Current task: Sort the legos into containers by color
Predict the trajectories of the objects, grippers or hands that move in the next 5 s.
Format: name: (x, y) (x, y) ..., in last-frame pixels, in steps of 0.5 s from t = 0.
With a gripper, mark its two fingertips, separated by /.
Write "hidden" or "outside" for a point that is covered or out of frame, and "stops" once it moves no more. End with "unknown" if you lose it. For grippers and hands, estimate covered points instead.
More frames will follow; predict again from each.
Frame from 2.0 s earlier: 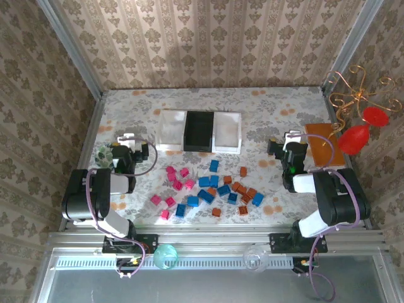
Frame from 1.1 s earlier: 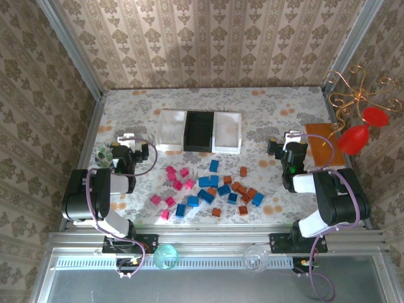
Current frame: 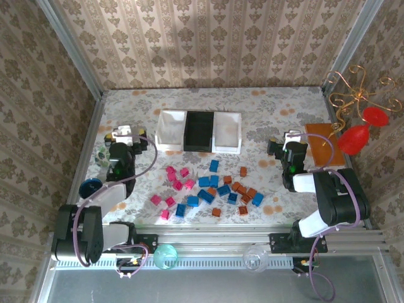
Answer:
robot's left gripper: (115, 133)/(139, 130) (103, 134)/(122, 121) (113, 136)/(116, 122) (146, 136)/(155, 126) (146, 143)/(158, 133) (151, 146)/(165, 137) (151, 154)/(166, 146) (151, 154)/(166, 146) (150, 161)/(166, 152) (148, 168)/(163, 160) (149, 171)/(165, 163)
robot's right gripper: (275, 140)/(297, 142) (281, 117)/(304, 124) (269, 132)/(287, 144) (239, 134)/(253, 137) (240, 133)/(247, 134) (239, 136)/(258, 139) (238, 167)/(252, 168) (242, 171)/(246, 171) (232, 126)/(236, 127) (227, 124)/(233, 125) (226, 122)/(240, 124)

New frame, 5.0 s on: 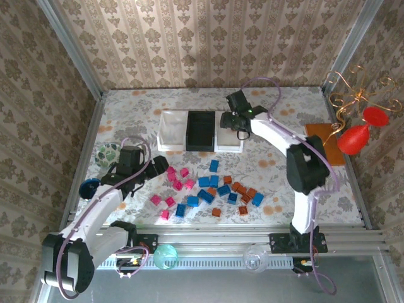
pink lego brick: (170, 170) hidden hidden hidden hidden hidden (172, 128) (180, 126) stops
robot's left gripper: (149, 170)/(165, 163) (161, 170)/(174, 167) (165, 169)/(176, 167) (169, 167)/(174, 166) (163, 156)/(167, 154) (159, 124)/(163, 122) (160, 123)/(171, 118) (160, 135)/(176, 130) (147, 154)/(166, 148) (146, 157)/(165, 152) (145, 158)/(164, 152)
robot's right gripper: (226, 122)/(240, 124) (229, 133)/(246, 135) (229, 134)/(245, 136) (230, 137)/(246, 138) (230, 136)/(247, 138) (234, 144)/(251, 145) (234, 156)/(250, 157) (222, 169)/(237, 169) (209, 163)/(225, 165) (212, 165)/(222, 167) (220, 156)/(226, 157)

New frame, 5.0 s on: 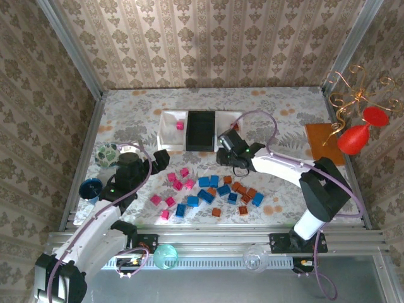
orange lego brick: (227, 180) (227, 180) (227, 180) (227, 180) hidden hidden hidden (232, 137) stops
robot's left gripper: (145, 158)/(164, 152) (144, 163)/(163, 156) (144, 164)/(163, 158) (145, 165)/(164, 157) (144, 164)/(163, 156) (145, 164)/(163, 157) (149, 164)/(167, 157) (150, 169)/(168, 162) (151, 169)/(170, 162) (149, 169)/(168, 161) (148, 168)/(167, 160)
robot's right gripper: (221, 157)/(227, 157) (198, 127)/(205, 127) (201, 132)/(216, 131) (221, 171)/(236, 169) (221, 179)/(233, 177) (225, 179)/(231, 177) (231, 135)/(237, 135) (223, 130)/(238, 131) (205, 164)/(220, 159) (197, 182)/(210, 174) (197, 183)/(209, 175)

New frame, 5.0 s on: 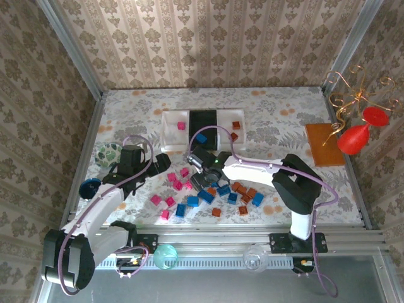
blue lego brick: (215, 182) (220, 181) (225, 181) (225, 181) (225, 181) (225, 181) (225, 181) (225, 181) (225, 181) hidden hidden
robot's left gripper: (148, 168)/(167, 160) (149, 167)/(167, 159) (149, 168)/(167, 161) (150, 168)/(168, 160) (150, 167)/(168, 160) (150, 167)/(167, 160) (159, 178)/(175, 175) (166, 176)/(177, 175) (164, 157)/(171, 156) (170, 124)/(177, 123) (165, 117)/(182, 113)
robot's right gripper: (198, 183)/(209, 175) (207, 176)/(216, 170) (208, 179)/(221, 171) (206, 177)/(216, 171) (206, 152)/(215, 149) (199, 128)/(208, 126) (201, 129)/(216, 126) (205, 133)/(220, 130) (213, 142)/(229, 140) (227, 158)/(243, 157) (232, 169)/(248, 168)

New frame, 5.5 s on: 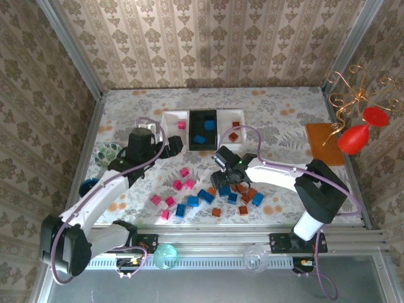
pink lego brick: (184, 172) (184, 172) (184, 172) (184, 172) (184, 172) hidden hidden hidden (175, 131) (172, 134) (172, 134)
robot's left gripper: (159, 144)/(179, 140) (156, 158)/(175, 154) (154, 160)/(174, 156) (154, 164)/(173, 160) (173, 169)/(190, 170) (178, 170)/(190, 172) (181, 171)/(187, 172) (176, 142)/(181, 142) (170, 122)/(180, 121) (173, 121)/(190, 120) (172, 141)/(188, 140)
robot's right gripper: (217, 182)/(231, 178) (221, 181)/(229, 178) (205, 142)/(213, 140) (199, 126)/(211, 125) (205, 131)/(220, 130) (212, 137)/(228, 136) (215, 138)/(230, 137) (219, 142)/(234, 142) (231, 160)/(247, 160) (234, 182)/(247, 181) (238, 185)/(250, 181)

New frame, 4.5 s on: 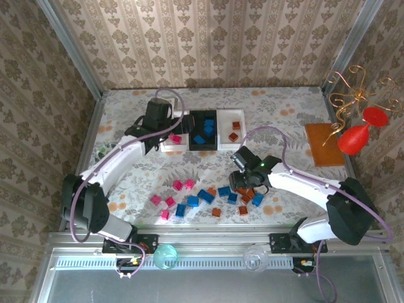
orange lego brick: (235, 186) hidden hidden hidden hidden hidden (225, 125) stops
robot's left gripper: (173, 121)/(190, 120) (172, 141)/(188, 140) (173, 141)/(189, 140) (170, 146)/(189, 145) (164, 155)/(184, 154) (163, 172)/(181, 170) (171, 183)/(184, 183) (174, 185)/(179, 185) (169, 141)/(174, 140) (165, 128)/(175, 126) (161, 157)/(177, 155)
robot's right gripper: (235, 183)/(247, 181) (238, 184)/(250, 181) (230, 176)/(244, 174) (234, 175)/(241, 174) (227, 127)/(234, 127) (222, 123)/(236, 123) (227, 135)/(242, 136) (228, 134)/(242, 135) (232, 140)/(246, 141) (235, 143)/(250, 144) (235, 142)/(250, 144)

